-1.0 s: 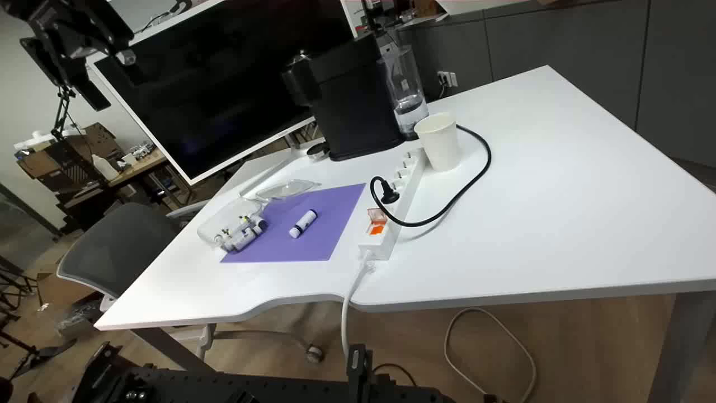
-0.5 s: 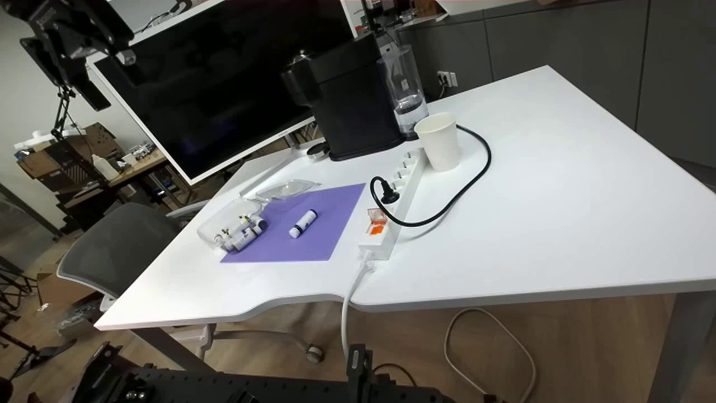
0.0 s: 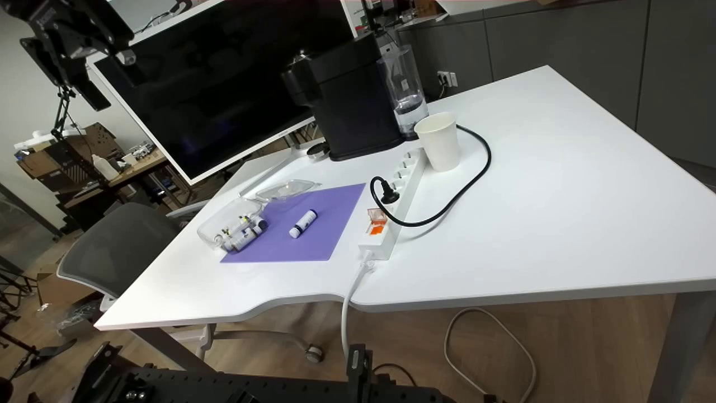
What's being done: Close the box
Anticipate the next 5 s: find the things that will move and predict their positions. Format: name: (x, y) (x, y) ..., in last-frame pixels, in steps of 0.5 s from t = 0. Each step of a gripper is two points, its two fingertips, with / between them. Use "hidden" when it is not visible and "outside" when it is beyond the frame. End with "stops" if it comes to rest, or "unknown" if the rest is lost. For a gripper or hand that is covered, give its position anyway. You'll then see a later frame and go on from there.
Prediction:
gripper: (141, 84)/(106, 106) (174, 76)/(144, 95) (270, 94)/(240, 96) (266, 113)/(235, 101) (262, 128)/(232, 112) (274, 156)/(248, 137) (282, 183)/(261, 161) (281, 192)/(262, 169) (281, 198)/(265, 174) (290, 199)/(276, 177) (292, 207)/(277, 185)

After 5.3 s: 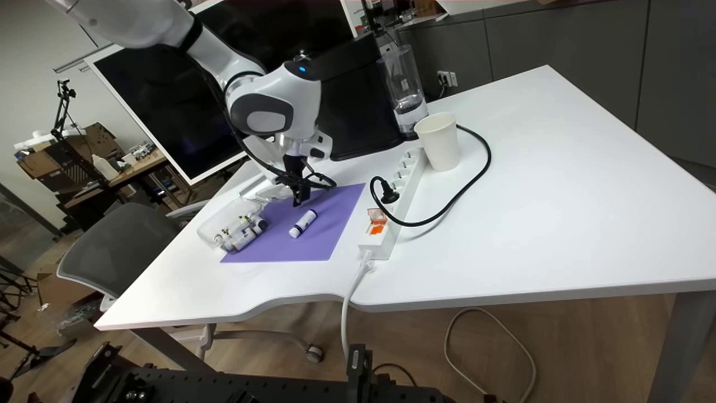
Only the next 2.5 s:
clear plastic box lid: (285, 190) (281, 186) (274, 183) (264, 180) (253, 179) (233, 184)
gripper: (298, 206)/(280, 186) (302, 196)/(281, 177) (297, 187)/(273, 168) (286, 176)/(256, 164) (262, 166)/(228, 160) (234, 180)/(197, 183)

